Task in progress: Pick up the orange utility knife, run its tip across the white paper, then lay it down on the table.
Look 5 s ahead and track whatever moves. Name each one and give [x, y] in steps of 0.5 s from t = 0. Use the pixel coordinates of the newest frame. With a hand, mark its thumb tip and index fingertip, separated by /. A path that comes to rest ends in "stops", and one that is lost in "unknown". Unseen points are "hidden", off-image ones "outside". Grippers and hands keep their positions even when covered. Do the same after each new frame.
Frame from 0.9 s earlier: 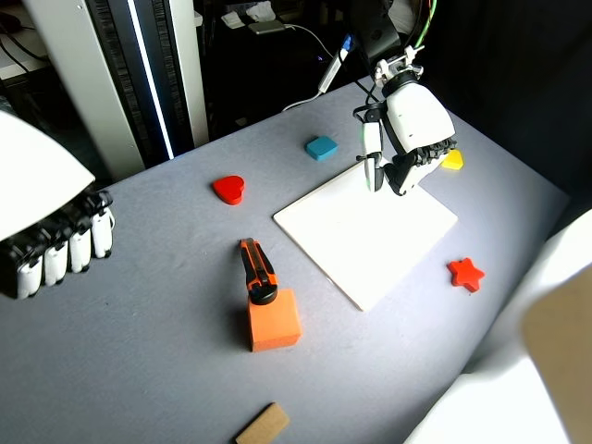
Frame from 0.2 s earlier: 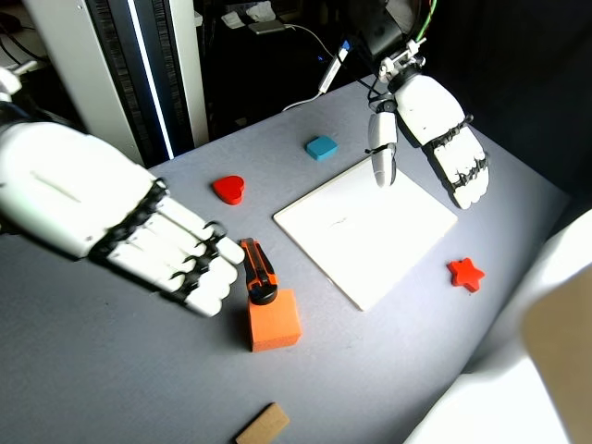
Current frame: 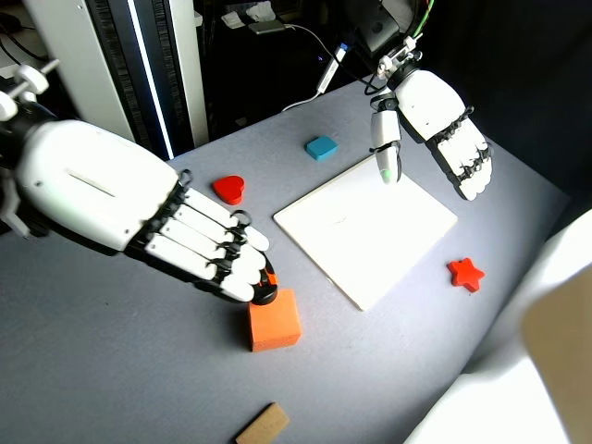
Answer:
orange cube: [274, 320] [274, 320] [274, 320] [274, 320] [274, 320] [274, 320] [274, 320] [244, 333] [238, 330] stops
left robot hand: [185, 227]/[266, 245] [217, 215]/[289, 218] [243, 228]/[299, 243] [257, 235]/[307, 249] [266, 241]/[313, 259] [271, 244]/[318, 264] [273, 247]/[321, 267] [263, 257]/[283, 268] [270, 243]/[284, 252] [307, 239]/[321, 247] [338, 234]/[352, 241]
right robot hand: [390, 182]/[468, 198] [395, 182]/[468, 193] [379, 189]/[449, 204] [373, 194]/[440, 211] [372, 195]/[439, 214] [372, 196]/[439, 214] [373, 196]/[440, 214] [378, 197]/[443, 213] [388, 197]/[453, 210] [403, 198]/[468, 207] [424, 197]/[487, 202]

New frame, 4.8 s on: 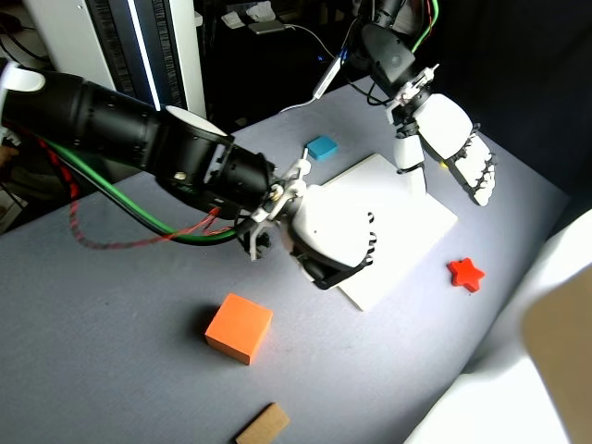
orange and black utility knife: hidden hidden hidden hidden hidden hidden hidden hidden hidden [281, 200] [251, 219]
left robot hand: [333, 237]/[347, 244] [345, 229]/[359, 237] [358, 221]/[371, 230] [361, 216]/[374, 225] [359, 213]/[372, 223] [353, 217]/[366, 228] [350, 227]/[363, 238] [351, 225]/[364, 236] [338, 205]/[351, 213] [292, 206]/[305, 213] [260, 222]/[276, 232]
right robot hand: [417, 198]/[481, 204] [435, 196]/[497, 199] [452, 194]/[513, 194] [459, 194]/[519, 193] [460, 194]/[520, 193] [461, 194]/[518, 194] [458, 194]/[517, 194] [454, 194]/[513, 195] [448, 195]/[505, 196] [427, 197]/[486, 203] [402, 201]/[465, 214]

